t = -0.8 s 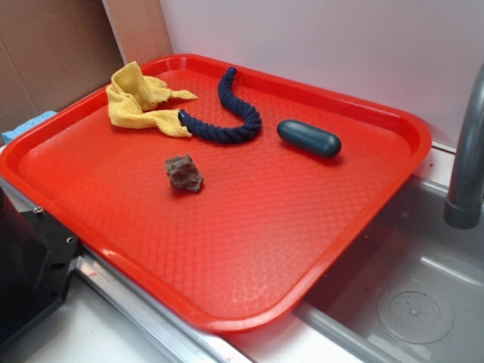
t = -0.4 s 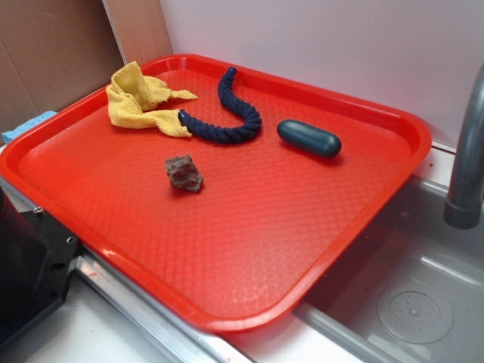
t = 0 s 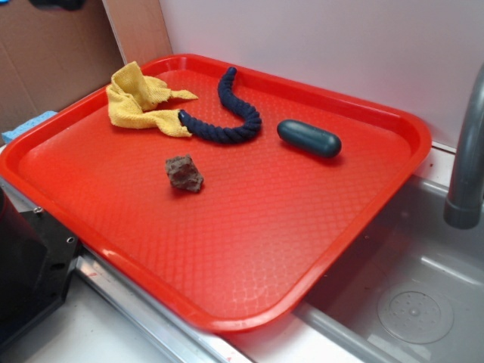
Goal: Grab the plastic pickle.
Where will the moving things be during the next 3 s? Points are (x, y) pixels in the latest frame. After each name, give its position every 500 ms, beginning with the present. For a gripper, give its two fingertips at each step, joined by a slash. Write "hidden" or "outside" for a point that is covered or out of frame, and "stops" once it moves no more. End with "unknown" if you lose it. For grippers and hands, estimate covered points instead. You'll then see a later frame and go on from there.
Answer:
dark green plastic pickle: (309, 138) (309, 138) (309, 138) (309, 138) (308, 138) (299, 128) (285, 111)
robot's right gripper: (12, 3)/(70, 6) (87, 38)/(158, 18) (174, 62)/(240, 34) (250, 94)/(305, 69) (276, 135)/(329, 118) (292, 146)/(332, 135) (281, 138)/(317, 130)

